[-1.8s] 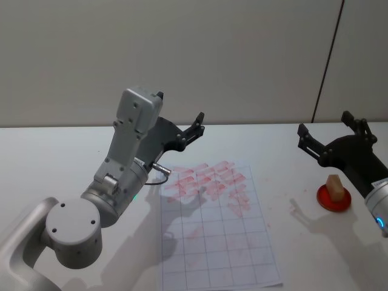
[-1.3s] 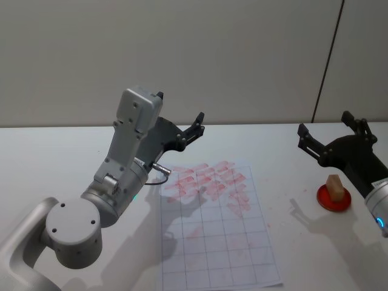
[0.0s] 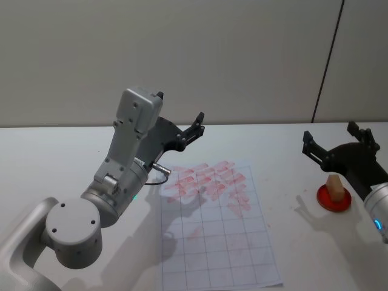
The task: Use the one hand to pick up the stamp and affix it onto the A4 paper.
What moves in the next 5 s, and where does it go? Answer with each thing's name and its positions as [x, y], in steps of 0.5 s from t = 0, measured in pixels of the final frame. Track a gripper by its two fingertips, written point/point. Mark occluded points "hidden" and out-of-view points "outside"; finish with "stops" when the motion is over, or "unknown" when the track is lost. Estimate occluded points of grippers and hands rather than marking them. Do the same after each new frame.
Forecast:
robot's right gripper: [306, 137]/[347, 128] [313, 155]/[355, 149] [315, 174]/[355, 167] [315, 183]/[354, 176] [316, 189]/[345, 184] [326, 190]/[338, 188] [333, 189]/[342, 187] [332, 191]/[341, 190] [328, 198]/[337, 197] stops

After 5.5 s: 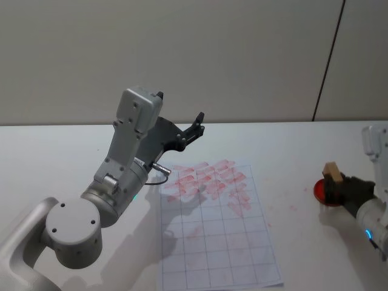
wooden block stamp: [332, 175] [309, 157] [265, 169] [238, 192] [231, 205] [230, 210] [230, 211] [231, 207] [249, 195] [287, 181] [325, 167]
robot's right gripper: [327, 176]/[335, 175] [304, 155]/[313, 152] [258, 173]/[266, 169] [232, 198]/[239, 194] [228, 211]/[235, 207] [227, 218]/[234, 213] [226, 220]/[233, 216] [226, 218]/[233, 214] [235, 190]/[243, 185] [276, 158]/[285, 154] [322, 165]/[331, 163]

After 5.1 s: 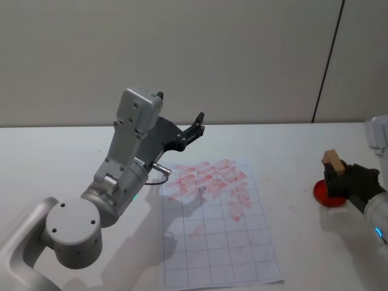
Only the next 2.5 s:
wooden block stamp: [333, 164] [334, 174] [335, 184] [336, 188] stops
robot's right gripper: [328, 169]/[337, 167] [337, 177]/[346, 175] [333, 185]/[341, 183] [325, 188]/[345, 184] [322, 172]/[359, 163] [331, 147]/[373, 134]

